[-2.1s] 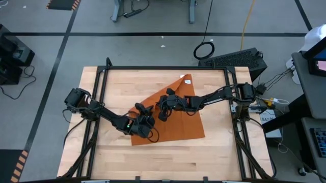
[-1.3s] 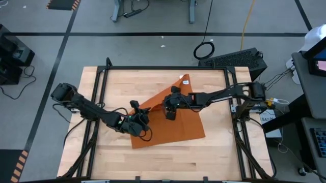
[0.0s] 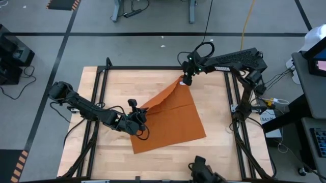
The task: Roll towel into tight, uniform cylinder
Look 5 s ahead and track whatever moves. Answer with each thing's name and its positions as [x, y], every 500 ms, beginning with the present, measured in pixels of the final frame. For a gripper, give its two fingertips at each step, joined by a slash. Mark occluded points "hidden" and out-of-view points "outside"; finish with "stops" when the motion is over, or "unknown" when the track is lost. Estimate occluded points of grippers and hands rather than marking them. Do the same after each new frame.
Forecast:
orange towel: [169, 118] [169, 118] [169, 118] [169, 118] [169, 118] [169, 119] [167, 121] [167, 123] [167, 125] [167, 127] [166, 129]
robot's left gripper: [149, 108]/[149, 108] [148, 109]/[148, 109] [148, 109]/[148, 109] [148, 109]/[148, 109] [148, 109]/[148, 109] [145, 99]/[145, 99] [142, 96]/[142, 96] [140, 103]/[140, 103] [138, 107]/[138, 107] [137, 117]/[137, 117] [135, 124]/[135, 124]
robot's right gripper: [181, 77]/[183, 72] [182, 80]/[183, 75] [184, 78]/[185, 73] [182, 78]/[184, 74] [184, 79]/[184, 79] [192, 79]/[192, 79] [195, 91]/[196, 91] [198, 97]/[198, 97] [200, 104]/[200, 103] [202, 112]/[203, 112] [204, 119]/[204, 119]

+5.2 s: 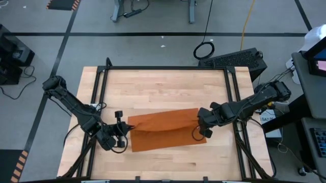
robot's left gripper: [135, 127]/[135, 127] [133, 131]/[133, 132] [134, 136]/[134, 136] [136, 142]/[136, 142] [137, 143]/[137, 143] [137, 142]/[137, 145] [136, 140]/[136, 144] [131, 150]/[130, 154] [133, 148]/[134, 157] [133, 151]/[134, 154] [133, 150]/[133, 151]
robot's right gripper: [204, 122]/[204, 122] [204, 124]/[204, 124] [205, 129]/[205, 128] [205, 131]/[205, 131] [205, 133]/[205, 132] [204, 134]/[205, 130] [202, 132]/[203, 128] [199, 136]/[200, 132] [204, 136]/[204, 130] [203, 139]/[203, 133] [204, 136]/[204, 135]

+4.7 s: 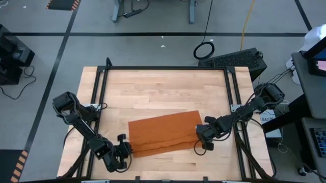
orange towel: [167, 134] [169, 133] [170, 133] [171, 133] [172, 132] [173, 132] [173, 132] [174, 133] stops
robot's left gripper: [133, 151]/[134, 153] [133, 148]/[133, 148] [135, 141]/[135, 141] [137, 136]/[137, 136] [138, 129]/[138, 130] [138, 139]/[138, 139] [139, 143]/[139, 143] [138, 147]/[138, 147] [139, 150]/[139, 150] [140, 152]/[140, 152] [141, 154]/[141, 158]
robot's right gripper: [203, 138]/[203, 134] [204, 134]/[204, 134] [204, 124]/[204, 123] [206, 118]/[206, 117] [205, 111]/[205, 110] [205, 114]/[205, 114] [206, 116]/[206, 116] [206, 117]/[206, 117] [206, 121]/[206, 120] [210, 125]/[210, 125] [211, 133]/[212, 129]

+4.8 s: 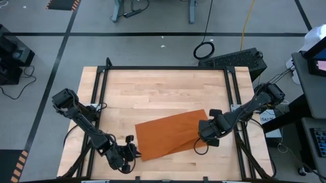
orange towel: [174, 135] [174, 135] [174, 135] [167, 132] [160, 130] [157, 129] [155, 126] stops
robot's left gripper: [141, 155]/[141, 157] [141, 150]/[141, 153] [147, 143]/[147, 146] [154, 135]/[154, 138] [142, 123]/[142, 126] [138, 125]/[139, 129] [130, 111]/[132, 114] [133, 112]/[134, 115] [130, 121]/[131, 123] [133, 107]/[134, 109] [141, 107]/[142, 109]
robot's right gripper: [210, 130]/[210, 128] [213, 138]/[214, 132] [190, 140]/[191, 135] [185, 123]/[185, 123] [179, 120]/[179, 120] [173, 120]/[173, 119] [173, 125]/[173, 125] [168, 118]/[168, 118] [170, 120]/[170, 120] [171, 130]/[171, 130] [170, 124]/[170, 124]

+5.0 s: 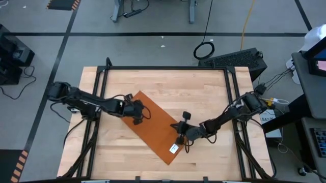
orange towel: [154, 128] [154, 128] [154, 128] [155, 128] [157, 126] [158, 124] [159, 124] [160, 123] [160, 122] [160, 126] [160, 128]
robot's left gripper: [141, 107]/[142, 109] [134, 112]/[135, 115] [147, 99]/[148, 102] [140, 116]/[141, 119] [140, 110]/[141, 113] [147, 104]/[148, 106] [138, 114]/[140, 116] [144, 106]/[146, 108] [145, 108]/[146, 110] [141, 110]/[142, 113] [145, 129]/[144, 132]
robot's right gripper: [170, 124]/[170, 124] [173, 129]/[173, 129] [175, 131]/[175, 131] [175, 132]/[175, 132] [174, 136]/[174, 136] [172, 133]/[173, 133] [174, 125]/[174, 125] [173, 129]/[173, 129] [172, 129]/[172, 129] [176, 148]/[176, 147] [182, 160]/[182, 156]

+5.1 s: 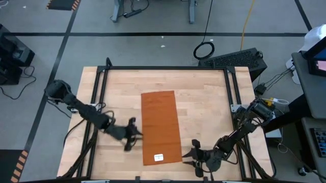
robot's left gripper: [144, 136]/[144, 140] [142, 159]/[140, 166] [146, 162]/[144, 171] [145, 160]/[143, 166] [145, 160]/[145, 161] [144, 160]/[144, 160] [145, 158]/[145, 159] [145, 159]/[145, 159] [146, 154]/[146, 155] [145, 152]/[145, 153] [144, 150]/[145, 150]
robot's right gripper: [183, 162]/[182, 157] [178, 167]/[178, 159] [176, 163]/[177, 156] [176, 164]/[176, 158] [176, 165]/[176, 158] [179, 165]/[179, 157] [176, 164]/[177, 154] [176, 163]/[176, 155] [176, 162]/[176, 154] [174, 160]/[175, 153] [175, 158]/[175, 152]

